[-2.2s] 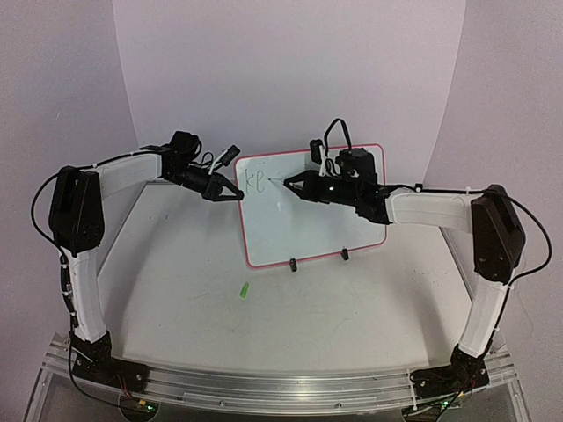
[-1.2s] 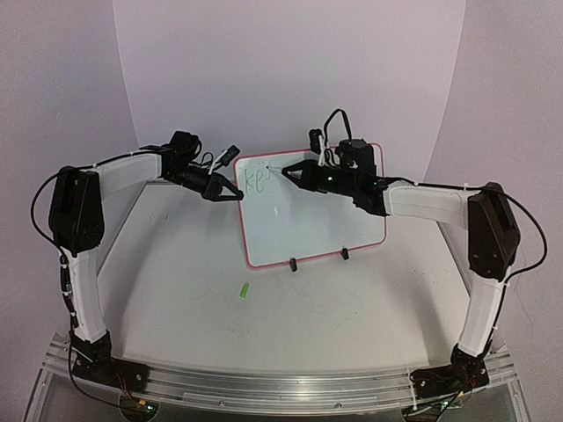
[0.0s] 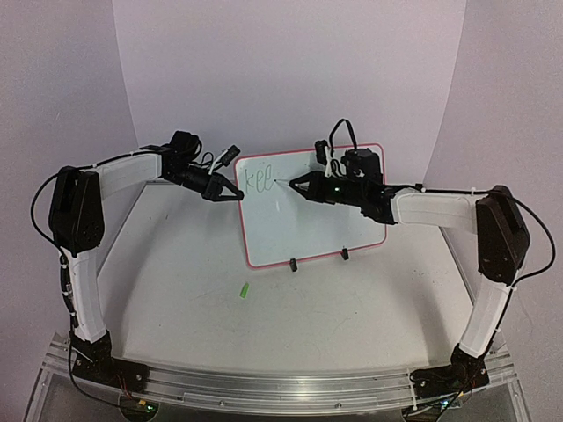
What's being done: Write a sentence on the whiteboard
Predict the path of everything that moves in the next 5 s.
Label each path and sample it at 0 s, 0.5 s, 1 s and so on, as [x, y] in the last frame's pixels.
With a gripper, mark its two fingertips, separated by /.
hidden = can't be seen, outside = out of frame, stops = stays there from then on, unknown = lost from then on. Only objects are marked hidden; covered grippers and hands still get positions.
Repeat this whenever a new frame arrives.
white marker with green tip: [293, 183] [292, 188] [292, 193] [291, 199] [295, 184] [296, 172] [293, 172] [294, 175] [296, 178] [293, 182] [291, 185]
right gripper: [289, 185]/[290, 181] [289, 190]/[290, 186] [288, 195]/[289, 192] [288, 200]/[289, 197] [292, 185]/[293, 182] [293, 173]/[294, 170] [289, 174]/[290, 170] [291, 176]/[292, 173] [292, 179]/[293, 176] [290, 183]/[291, 180] [287, 187]/[288, 184]

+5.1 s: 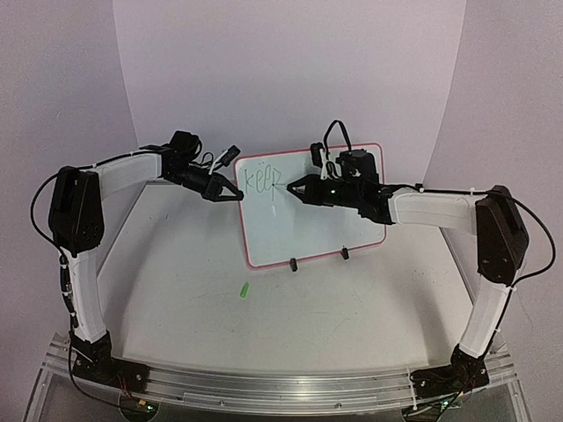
white marker with green tip: [290, 186] [298, 184] [303, 180] [308, 177] [312, 175] [314, 175] [316, 176] [315, 180] [315, 183] [318, 181] [321, 179]
right gripper: [287, 188]/[288, 185] [294, 185]/[295, 181] [299, 182]/[300, 178] [305, 178]/[306, 175] [308, 177]/[309, 173] [311, 176]/[312, 173] [313, 177]/[314, 173] [312, 182]/[312, 178] [311, 185]/[312, 181] [314, 183]/[315, 179] [317, 181]/[318, 178]

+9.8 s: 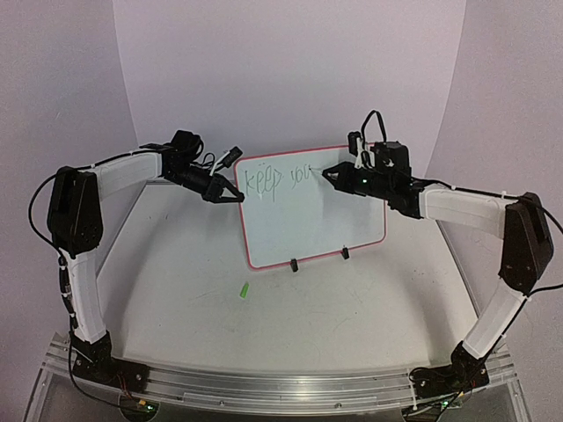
white marker with green tip: [325, 174] [327, 178] [331, 173] [330, 170] [330, 174] [332, 181] [332, 179] [332, 175] [333, 172] [337, 168] [342, 165]
right gripper: [322, 175]/[323, 171] [324, 179]/[325, 176] [327, 174]/[329, 170] [326, 171]/[327, 167] [326, 175]/[327, 171] [328, 182]/[329, 179] [328, 180]/[329, 177] [329, 176]/[330, 172] [330, 172]/[331, 169] [334, 169]/[335, 165] [338, 165]/[339, 161]

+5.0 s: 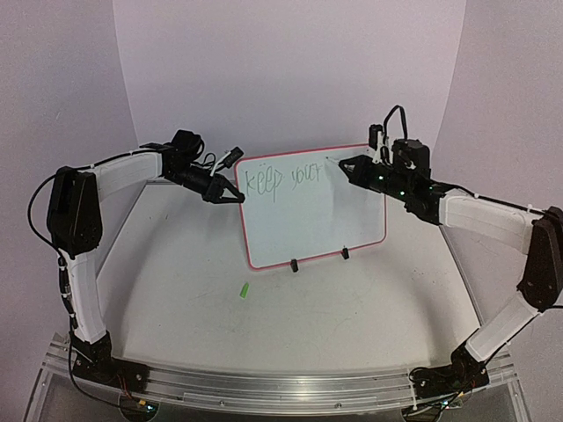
white marker with green tip: [342, 164] [353, 168] [355, 167] [352, 160] [350, 170] [350, 178] [350, 173] [352, 178] [353, 181] [356, 175] [357, 174]
right gripper: [339, 164]/[340, 161] [349, 168]/[350, 165] [352, 168]/[353, 164] [348, 161]/[349, 157] [346, 170]/[347, 167] [346, 179]/[347, 176] [347, 174]/[348, 171] [348, 179]/[349, 175] [350, 182]/[350, 179] [352, 176]/[353, 172] [353, 174]/[354, 171]

